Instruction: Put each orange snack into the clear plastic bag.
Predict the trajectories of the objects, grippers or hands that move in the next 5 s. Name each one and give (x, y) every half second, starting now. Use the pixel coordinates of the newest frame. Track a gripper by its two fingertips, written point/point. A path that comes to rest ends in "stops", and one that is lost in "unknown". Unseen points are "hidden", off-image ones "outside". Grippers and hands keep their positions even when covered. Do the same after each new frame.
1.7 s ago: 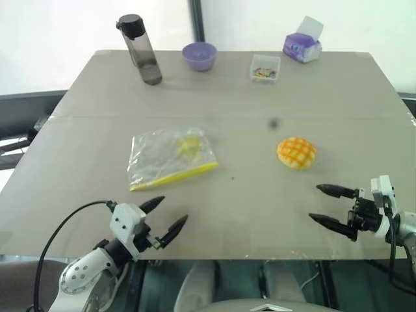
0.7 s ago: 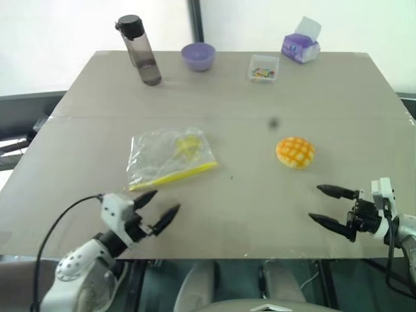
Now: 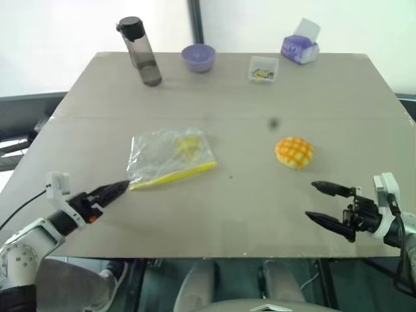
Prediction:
clear plastic zip bag: (170, 158) (172, 158) (185, 157) (200, 155) (206, 152) (206, 146) (205, 148) (205, 152) (209, 151) (213, 141) (214, 127)
left gripper: (125, 181)/(130, 181) (129, 171)/(133, 171) (154, 167)/(156, 167) (178, 175)/(180, 176) (183, 175)/(186, 175) (192, 162)/(194, 162) (195, 162)/(197, 163) (196, 165)/(198, 167) (197, 163)/(200, 165) (198, 151)/(207, 160) (201, 139)/(213, 152)
right gripper: (311, 183)/(305, 213) (309, 175)/(299, 205) (307, 170)/(295, 201) (305, 170)/(293, 200) (304, 170)/(291, 200) (289, 153)/(273, 180) (266, 145)/(257, 161) (245, 143)/(244, 146) (247, 137)/(246, 140) (245, 130)/(244, 133) (241, 119)/(239, 123)

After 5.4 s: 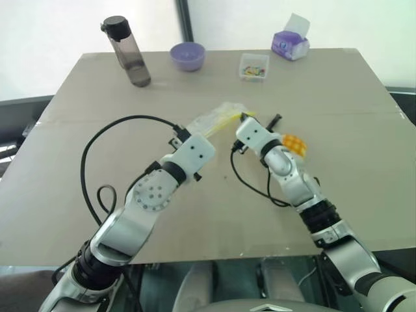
clear plastic zip bag: (217, 122) (218, 122) (218, 123) (219, 128) (224, 129) (228, 132) (229, 134) (227, 134) (225, 135) (227, 127) (229, 127)
left gripper: (205, 135)/(209, 138) (207, 133)/(210, 136) (206, 138)/(207, 139) (202, 145)/(205, 146) (205, 145)/(208, 147) (209, 147)/(212, 151) (212, 147)/(214, 151) (211, 146)/(213, 149) (210, 144)/(212, 148) (211, 142)/(213, 145) (213, 142)/(216, 144)
right gripper: (243, 113)/(241, 116) (241, 115)/(239, 118) (244, 117)/(240, 121) (259, 128)/(247, 137) (243, 140)/(239, 142) (237, 138)/(234, 141) (241, 136)/(236, 143) (247, 130)/(238, 148) (254, 125)/(241, 152) (278, 139)/(260, 157) (295, 143)/(276, 157)

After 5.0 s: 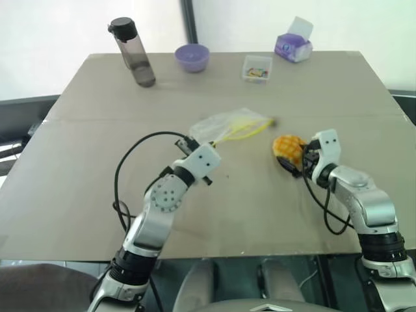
clear plastic zip bag: (229, 127) (229, 127) (232, 129) (234, 131) (238, 136) (243, 140) (247, 144) (250, 144) (251, 144) (254, 125) (256, 121)
round orange bun: (290, 150) (291, 144) (274, 132) (264, 140) (255, 143) (252, 146) (249, 150) (249, 149) (249, 148) (252, 130) (248, 128)
left gripper: (213, 142)/(216, 144) (213, 143)/(215, 146) (217, 144)/(219, 148) (220, 145)/(222, 149) (226, 147)/(228, 150) (230, 148)/(232, 152) (234, 149)/(235, 153) (232, 148)/(233, 152) (231, 148)/(232, 152) (228, 120)/(229, 124) (223, 101)/(225, 105)
right gripper: (296, 144)/(277, 157) (296, 146)/(291, 151) (285, 131)/(280, 140) (274, 140)/(269, 149) (270, 139)/(263, 153) (269, 138)/(259, 157) (268, 137)/(255, 161) (292, 138)/(282, 165) (285, 141)/(280, 159) (293, 116)/(292, 120) (296, 95)/(291, 108)

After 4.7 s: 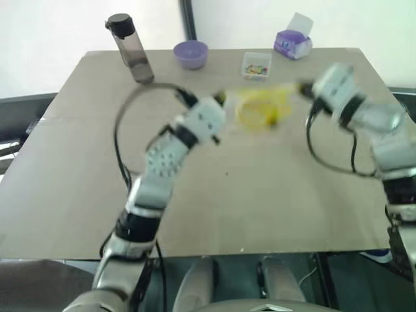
clear plastic zip bag: (259, 108) (255, 130) (257, 135) (257, 136) (257, 136) (257, 136) (256, 135) (258, 132) (259, 129) (254, 130) (250, 132)
round orange bun: (254, 113) (244, 138) (245, 140) (247, 139) (248, 139) (248, 139) (247, 139) (249, 137) (250, 135) (247, 136) (246, 137)
left gripper: (224, 92)/(226, 96) (223, 107)/(225, 111) (231, 117)/(233, 121) (233, 117)/(235, 121) (235, 116)/(236, 120) (235, 116)/(236, 120) (224, 113)/(226, 118) (191, 108)/(194, 112) (169, 103)/(179, 109) (198, 101)/(210, 117) (217, 101)/(230, 121)
right gripper: (299, 84)/(298, 89) (294, 102)/(286, 121) (257, 97)/(250, 135) (248, 103)/(243, 130) (242, 109)/(239, 128) (240, 114)/(239, 125) (242, 116)/(241, 121) (255, 114)/(254, 120) (265, 113)/(264, 118) (257, 114)/(256, 120) (251, 115)/(249, 121)

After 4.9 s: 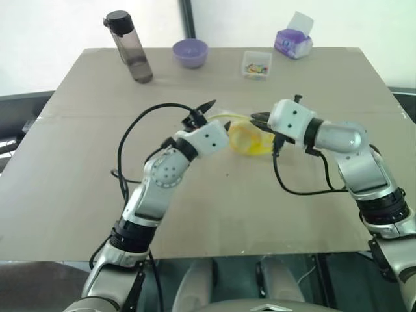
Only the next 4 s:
clear plastic zip bag: (250, 132) (251, 133) (251, 133) (251, 133) (250, 131) (249, 130) (251, 111) (249, 138) (247, 166)
round orange bun: (246, 136) (245, 137) (244, 137) (242, 137) (240, 136) (240, 135) (243, 118) (243, 140) (244, 163)
left gripper: (216, 100)/(231, 121) (220, 106)/(228, 120) (223, 113)/(226, 119) (220, 112)/(222, 118) (216, 109)/(218, 116) (214, 108)/(216, 115) (211, 91)/(214, 98) (203, 131)/(212, 141) (195, 170)/(210, 184)
right gripper: (251, 115)/(250, 121) (249, 116)/(248, 121) (247, 116)/(246, 122) (254, 116)/(253, 121) (267, 114)/(266, 120) (280, 111)/(279, 117) (292, 86)/(290, 93) (298, 124)/(293, 140) (305, 163)/(297, 186)

